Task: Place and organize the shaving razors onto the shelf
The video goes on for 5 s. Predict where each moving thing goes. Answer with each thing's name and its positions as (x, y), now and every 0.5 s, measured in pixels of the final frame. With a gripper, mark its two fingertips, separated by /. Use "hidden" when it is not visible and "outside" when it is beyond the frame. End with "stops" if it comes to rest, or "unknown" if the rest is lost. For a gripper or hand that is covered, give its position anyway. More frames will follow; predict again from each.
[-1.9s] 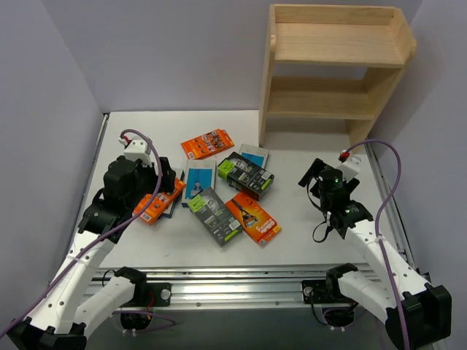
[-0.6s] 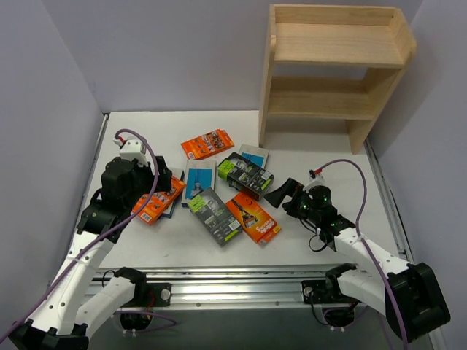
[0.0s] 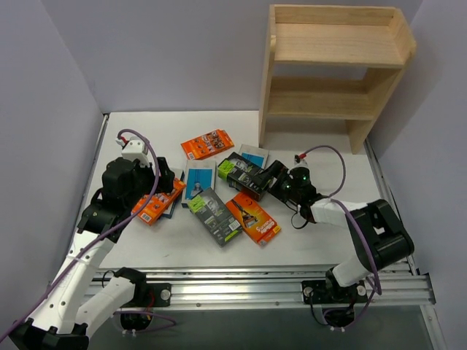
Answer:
black and green razor box: (245, 175) (236, 171) (238, 168) (233, 171) (226, 181) (228, 202) (227, 216) (226, 223) (226, 227) (227, 227) (224, 213)
robot's left gripper: (148, 172)/(173, 173) (148, 173)/(173, 173) (147, 173)/(172, 174) (146, 173)/(172, 174) (152, 170)/(177, 174) (190, 172)/(205, 185) (211, 185)/(219, 201) (217, 199)/(225, 217) (220, 204)/(225, 220) (228, 215)/(232, 229) (229, 216)/(232, 227)
robot's right gripper: (253, 178)/(269, 189) (249, 176)/(256, 181) (253, 170)/(260, 175) (247, 169)/(253, 171) (247, 174)/(249, 172) (249, 192)/(251, 186) (245, 204)/(246, 197) (244, 212)/(244, 204) (243, 215)/(243, 206) (244, 215)/(244, 205) (244, 214)/(245, 202)

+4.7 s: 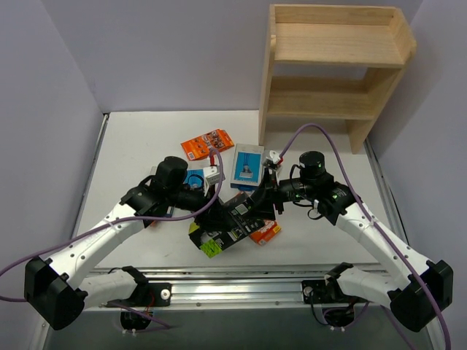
black and green razor box: (227, 226) (221, 202) (215, 178) (209, 147) (213, 139) (217, 136) (220, 140) (221, 145) (220, 145) (217, 145) (225, 146)
robot's left gripper: (228, 217)/(231, 228) (226, 214)/(231, 224) (211, 175)/(220, 176) (205, 146)/(208, 139) (217, 140)/(216, 132) (221, 138)/(218, 131) (221, 143)/(216, 135) (223, 148)/(217, 140) (223, 148)/(217, 140) (220, 148)/(215, 141) (217, 154)/(217, 145)
robot's right gripper: (245, 214)/(245, 205) (241, 205)/(246, 185) (249, 165)/(267, 156) (244, 170)/(258, 169) (223, 178)/(238, 179) (225, 172)/(242, 176) (221, 171)/(238, 174) (219, 170)/(235, 171) (220, 169)/(234, 171) (224, 169)/(231, 171) (227, 168)/(234, 170)

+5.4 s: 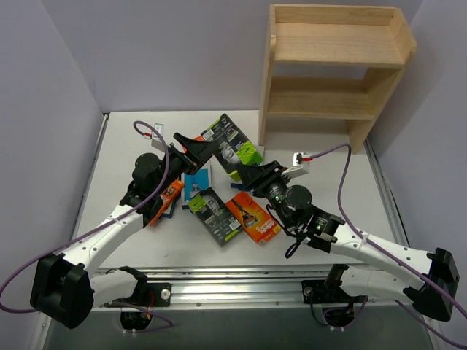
black and green razor box: (232, 147) (235, 183) (236, 220) (247, 244) (255, 262) stops
robot's left gripper: (210, 153)/(218, 143) (174, 141)/(186, 133) (161, 153)/(177, 147) (168, 168)/(183, 162) (172, 169)/(185, 164) (191, 184)/(208, 184) (205, 216)/(224, 216) (209, 248)/(228, 249) (215, 257)/(220, 256) (221, 260)/(226, 259) (227, 261)/(228, 261)
robot's right gripper: (238, 164)/(246, 168) (258, 159)/(266, 163) (271, 145)/(273, 147) (246, 170)/(267, 171) (245, 222)/(264, 219) (251, 246)/(276, 247) (255, 251)/(279, 257) (260, 254)/(284, 261) (265, 253)/(289, 260) stops

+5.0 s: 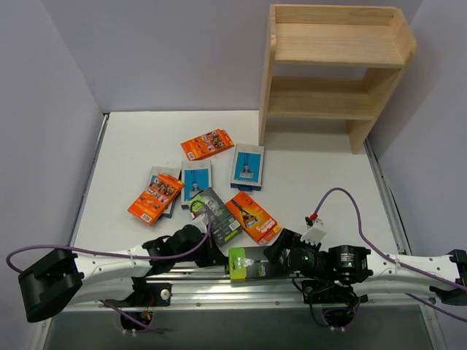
black and green razor box: (258, 262) (253, 255) (238, 237) (232, 240) (229, 249) (230, 254) (233, 261) (235, 261) (236, 262) (237, 263) (243, 229)
robot's left gripper: (228, 260)/(228, 260) (228, 244)/(228, 244) (231, 225)/(231, 225) (231, 230)/(231, 230) (224, 242)/(224, 242) (224, 246)/(224, 246) (224, 253)/(224, 253) (226, 251)/(226, 251) (228, 248)/(228, 248) (228, 211)/(231, 231) (195, 172)/(215, 195)
robot's right gripper: (265, 252)/(288, 260) (258, 246)/(282, 248) (249, 238)/(271, 222) (247, 248)/(264, 219) (236, 260)/(249, 227) (228, 267)/(237, 232) (229, 265)/(237, 230) (227, 272)/(231, 238) (227, 265)/(229, 247) (228, 267)/(230, 250) (236, 222)/(246, 210)

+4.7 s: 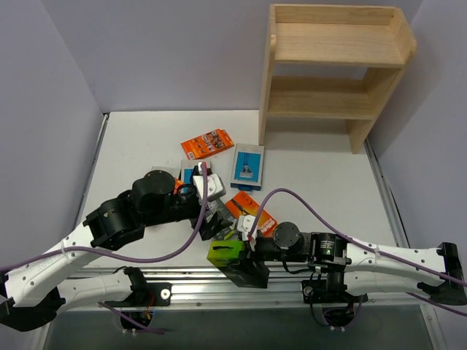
black and green razor box: (238, 263) (245, 208) (249, 178) (250, 166) (246, 164) (242, 163) (238, 163) (232, 166) (226, 167) (223, 183) (223, 187)
robot's left gripper: (221, 193)/(233, 222) (195, 161)/(217, 179) (210, 166)/(214, 169) (218, 181)/(221, 182) (216, 188)/(218, 190) (218, 183)/(220, 185) (217, 180)/(216, 184) (219, 183)/(217, 184) (210, 181)/(207, 183) (198, 177)/(195, 180) (199, 178)/(196, 182)
robot's right gripper: (228, 262)/(231, 246) (236, 201)/(249, 192) (253, 158)/(267, 156) (255, 148)/(268, 148) (252, 150)/(264, 149) (250, 150)/(260, 150) (247, 151)/(256, 151) (241, 154)/(249, 154) (240, 154)/(246, 153) (247, 155)/(259, 153) (243, 164)/(256, 159)

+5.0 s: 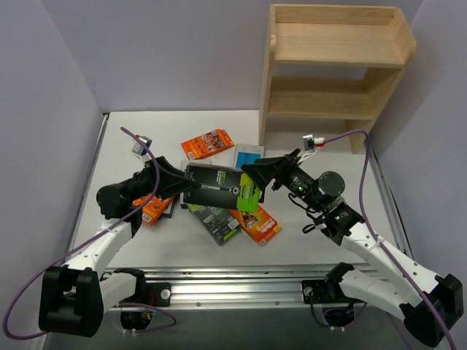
black and green razor box: (223, 187) (214, 177) (214, 173) (223, 184) (224, 187) (225, 187) (227, 185) (234, 180) (251, 138) (291, 79) (323, 58)
robot's left gripper: (199, 178)/(196, 182) (190, 170)/(187, 172) (189, 167)/(185, 168) (201, 176)/(197, 177) (201, 175)/(197, 179) (203, 173)/(201, 175) (203, 170)/(203, 170) (192, 157)/(195, 154) (161, 154)/(169, 147) (167, 166)/(181, 164) (169, 168)/(183, 166)
robot's right gripper: (243, 164)/(256, 159) (251, 174)/(261, 165) (244, 185)/(252, 175) (243, 184)/(247, 175) (245, 188)/(246, 181) (245, 189)/(247, 186) (247, 187)/(248, 186) (248, 185)/(251, 187) (264, 147)/(268, 152) (311, 76)/(315, 82) (352, 57)/(353, 68)

